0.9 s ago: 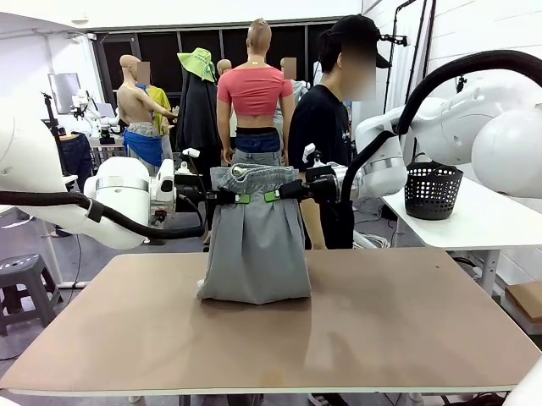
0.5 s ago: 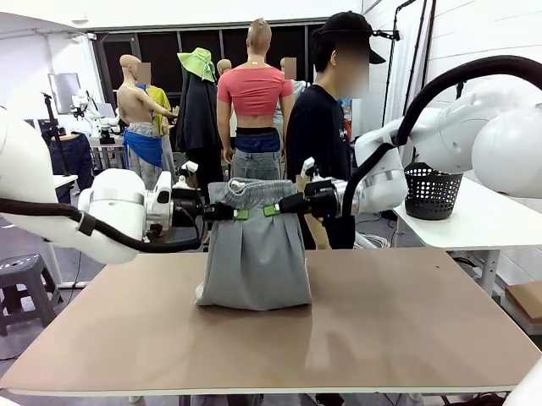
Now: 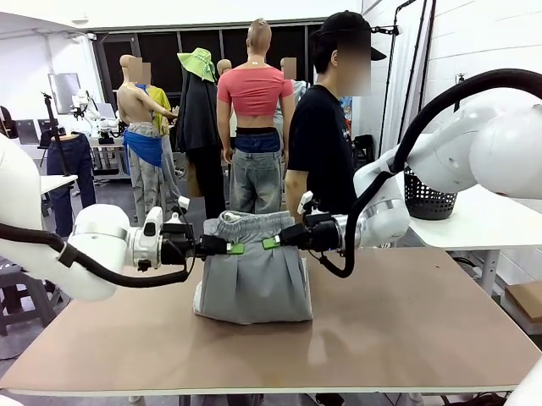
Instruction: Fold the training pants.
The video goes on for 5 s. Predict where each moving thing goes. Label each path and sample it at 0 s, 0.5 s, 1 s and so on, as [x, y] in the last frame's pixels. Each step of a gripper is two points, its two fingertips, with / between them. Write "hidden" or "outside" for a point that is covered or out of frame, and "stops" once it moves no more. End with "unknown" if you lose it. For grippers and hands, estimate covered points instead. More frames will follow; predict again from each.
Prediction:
grey training pants: [254, 271] [253, 280] [253, 281] [255, 282] stops
robot's left gripper: [244, 253]/[243, 254] [243, 262]/[243, 263] [244, 260]/[244, 261] [252, 257]/[252, 259] [251, 260]/[251, 261] [252, 260]/[251, 262] [252, 258]/[252, 260] [256, 261]/[255, 262] [256, 260]/[255, 261] [256, 264]/[255, 265] [255, 265]/[254, 267]
robot's right gripper: [262, 249]/[262, 248] [259, 262]/[259, 260] [260, 261]/[261, 259] [267, 257]/[267, 255] [265, 260]/[265, 258] [265, 260]/[265, 258] [264, 258]/[264, 256] [267, 259]/[267, 257] [267, 258]/[267, 256] [267, 263]/[267, 261] [266, 264]/[266, 262]

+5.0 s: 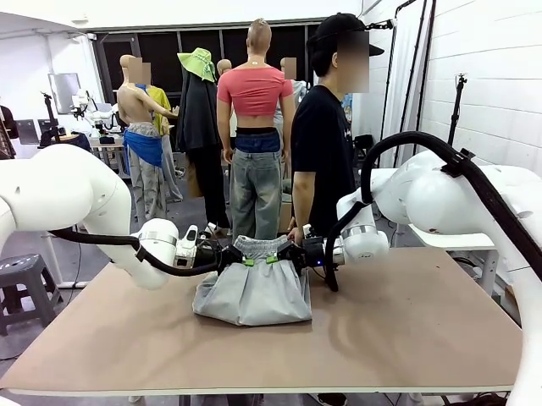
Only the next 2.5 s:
robot's left gripper: [255, 265]/[254, 267] [252, 264]/[250, 269] [240, 252]/[233, 264] [219, 237]/[210, 254] [207, 231]/[197, 249] [207, 232]/[197, 249]
robot's right gripper: [266, 264]/[266, 262] [272, 265]/[270, 258] [289, 268]/[283, 249] [316, 273]/[301, 251] [323, 262]/[307, 240] [323, 262]/[307, 240]

